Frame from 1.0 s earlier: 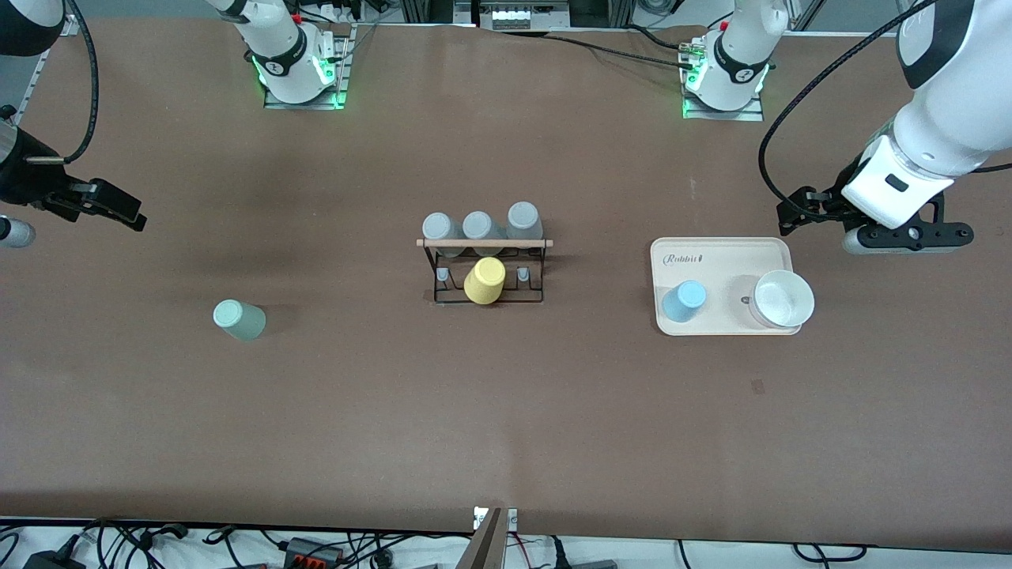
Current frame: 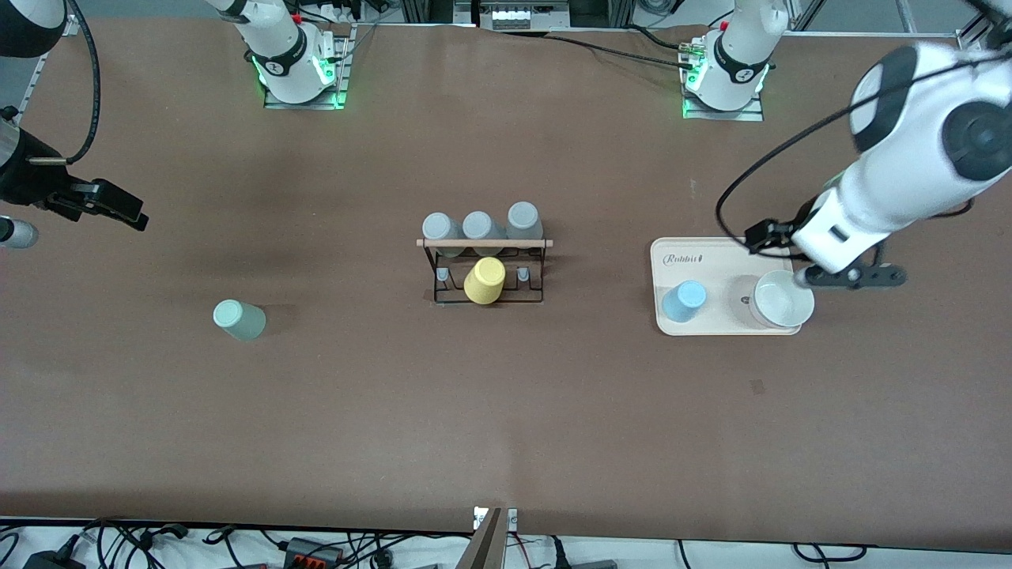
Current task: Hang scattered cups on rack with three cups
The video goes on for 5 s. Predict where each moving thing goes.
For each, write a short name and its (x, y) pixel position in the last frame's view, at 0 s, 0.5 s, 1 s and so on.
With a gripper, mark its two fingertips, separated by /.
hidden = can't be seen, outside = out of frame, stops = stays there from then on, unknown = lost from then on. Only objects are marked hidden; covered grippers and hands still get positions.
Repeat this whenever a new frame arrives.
light blue cup: (683, 300) (683, 300) (683, 300) (683, 300) (677, 301) (632, 295) (555, 275) (530, 275) (525, 281) stops
robot's left gripper: (752, 249)/(806, 249) (692, 283)/(738, 286) (669, 289)/(712, 293) (667, 292)/(706, 296) (671, 294)/(701, 297) (620, 288)/(651, 280) (538, 271)/(566, 254) (514, 268)/(542, 252) (512, 268)/(540, 255) (566, 311)/(609, 287) (733, 277)/(786, 259)
robot's right gripper: (82, 216)/(142, 225) (84, 217)/(144, 226) (85, 217)/(145, 226) (85, 217)/(145, 226) (85, 217)/(145, 226) (85, 217)/(145, 226) (85, 217)/(145, 226) (84, 217)/(144, 226) (85, 217)/(145, 226) (134, 260)/(187, 269) (189, 307)/(235, 311)

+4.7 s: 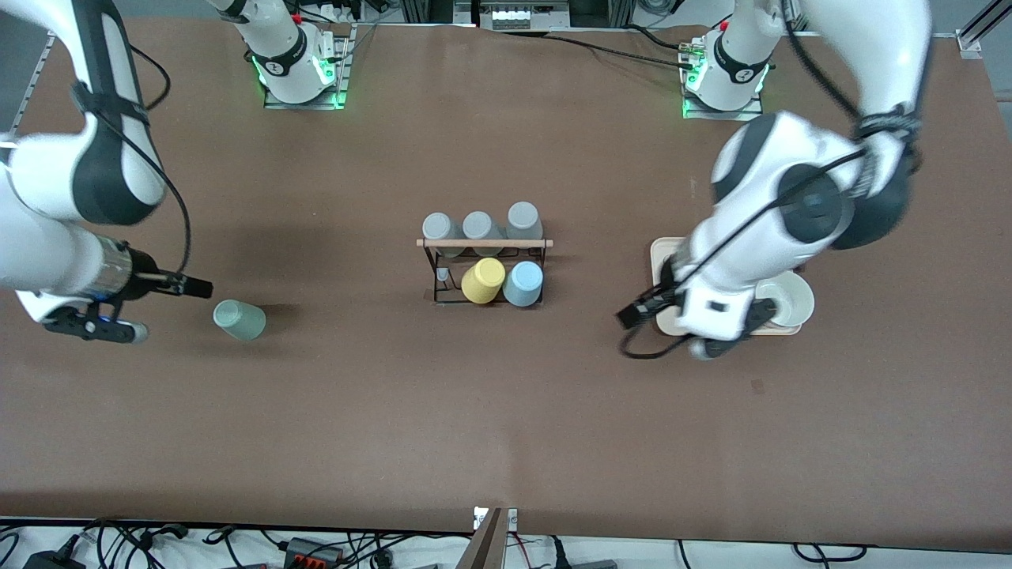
pale green cup: (239, 319) (239, 319) (239, 319) (251, 321) (273, 324) (347, 303) (405, 284) (435, 278) (443, 282) stops
robot's left gripper: (627, 318)/(670, 291) (770, 262)/(825, 247) (741, 232)/(800, 227) (761, 227)/(821, 223) (778, 226)/(839, 221) stops
robot's right gripper: (158, 283)/(207, 292) (200, 311)/(244, 313) (209, 307)/(252, 307) (214, 311)/(243, 310) (238, 314)/(269, 314) (325, 288)/(358, 290) (389, 260)/(422, 264) (414, 256)/(446, 261) (426, 265)/(456, 270) (417, 271)/(463, 277) (336, 284)/(389, 293)

